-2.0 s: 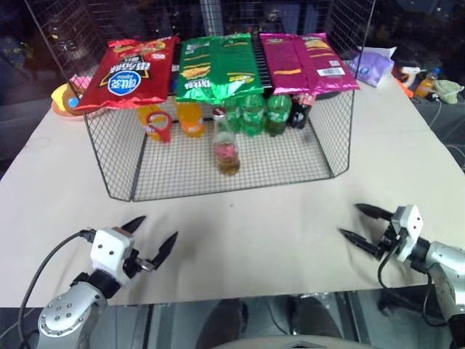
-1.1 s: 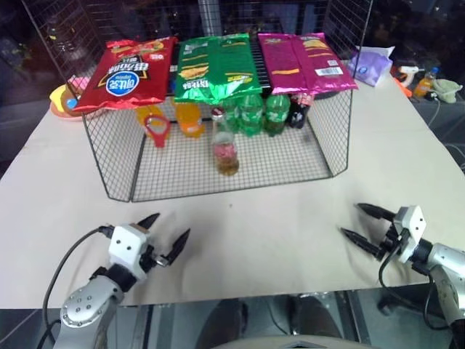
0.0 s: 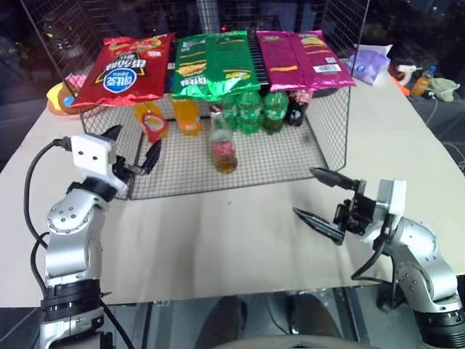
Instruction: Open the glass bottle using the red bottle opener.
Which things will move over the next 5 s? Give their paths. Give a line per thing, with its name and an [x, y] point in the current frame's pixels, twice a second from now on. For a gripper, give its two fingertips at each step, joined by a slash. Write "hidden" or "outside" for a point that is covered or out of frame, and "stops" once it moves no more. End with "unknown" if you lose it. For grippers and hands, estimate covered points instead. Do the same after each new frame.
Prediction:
red bottle opener: [153, 127] [152, 129] [152, 126] [155, 126] [161, 141] [193, 150] [231, 159] [243, 163] [240, 166] [244, 166] [278, 161]
left gripper: [121, 125]/[161, 139] [147, 118]/[182, 132] [166, 117]/[171, 119] [175, 115]/[179, 118] [182, 127]/[186, 129] [220, 143]/[224, 146] [260, 157]/[264, 159] [273, 164]/[276, 167] [271, 160]/[274, 166] [264, 156]/[267, 165] [243, 154]/[251, 164]
right gripper: [309, 169]/[293, 208] [307, 164]/[291, 203] [307, 167]/[289, 204] [304, 169]/[287, 206] [302, 170]/[286, 207] [284, 176]/[269, 207] [249, 180]/[237, 202] [242, 186]/[239, 192] [240, 187]/[238, 193] [245, 186]/[243, 193] [276, 181]/[273, 186]

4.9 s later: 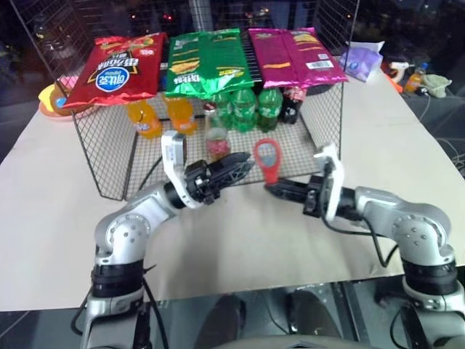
red bottle opener: [268, 161] [319, 159] [318, 157] [315, 159] [313, 160] [312, 160] [313, 160] [313, 158] [311, 160] [308, 162] [306, 163]
glass bottle: [217, 141] [222, 140] [226, 140] [226, 140] [224, 142] [222, 162] [226, 179] [229, 184] stops
metal bottle cap: [209, 107] [214, 106] [219, 105] [219, 105] [219, 109] [218, 128] [220, 147] [224, 156] [225, 158] [225, 158] [229, 157]
left gripper: [251, 154]/[255, 163] [211, 153]/[235, 169] [198, 135]/[230, 148] [212, 127]/[242, 140] [214, 130]/[242, 139] [214, 148]/[243, 159] [217, 166]/[247, 178] [220, 161]/[252, 178] [220, 156]/[254, 177] [219, 157]/[248, 174] [221, 159]/[241, 170]
right gripper: [267, 182]/[264, 187] [312, 177]/[310, 180] [312, 174]/[309, 178] [309, 177]/[305, 180] [308, 178]/[304, 181] [307, 178]/[303, 182] [307, 177]/[304, 180] [308, 175]/[304, 179] [306, 177]/[303, 180] [303, 179]/[301, 183] [302, 179]/[299, 183]

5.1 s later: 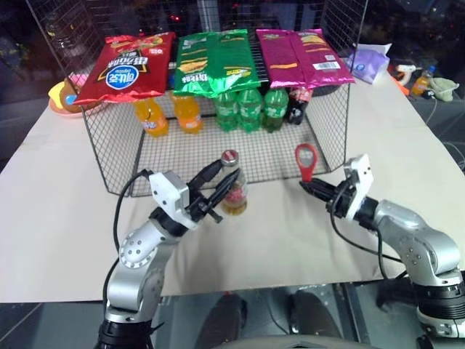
red bottle opener: [306, 163] [281, 148] [246, 151] [243, 153] [238, 154] [235, 155] [237, 151] [235, 148] [238, 147] [238, 137] [244, 116]
metal bottle cap: [230, 156] [229, 157] [230, 156] [228, 157] [226, 158] [225, 159] [229, 154] [228, 153] [229, 152] [229, 155] [217, 176]
right gripper: [302, 179]/[299, 182] [286, 159]/[282, 164] [256, 151]/[254, 158] [254, 151]/[252, 159] [250, 151]/[249, 160] [246, 150]/[247, 160] [249, 137]/[251, 148] [248, 134]/[251, 145] [251, 131]/[254, 142] [255, 121]/[256, 132] [260, 97]/[262, 112]

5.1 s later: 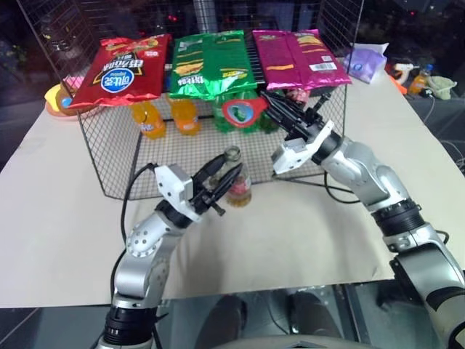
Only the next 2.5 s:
red bottle opener: [245, 111] [253, 118] [260, 126] [268, 143] [284, 191] [288, 203]
left gripper: [226, 154]/[243, 163] [225, 157]/[245, 169] [224, 160]/[248, 177] [217, 171]/[245, 191] [189, 205]/[217, 223] [183, 211]/[212, 227]
right gripper: [261, 92]/[263, 108] [266, 109]/[266, 121] [269, 126]/[266, 134] [274, 151]/[269, 157] [287, 207]/[283, 212] [307, 211]/[292, 230]

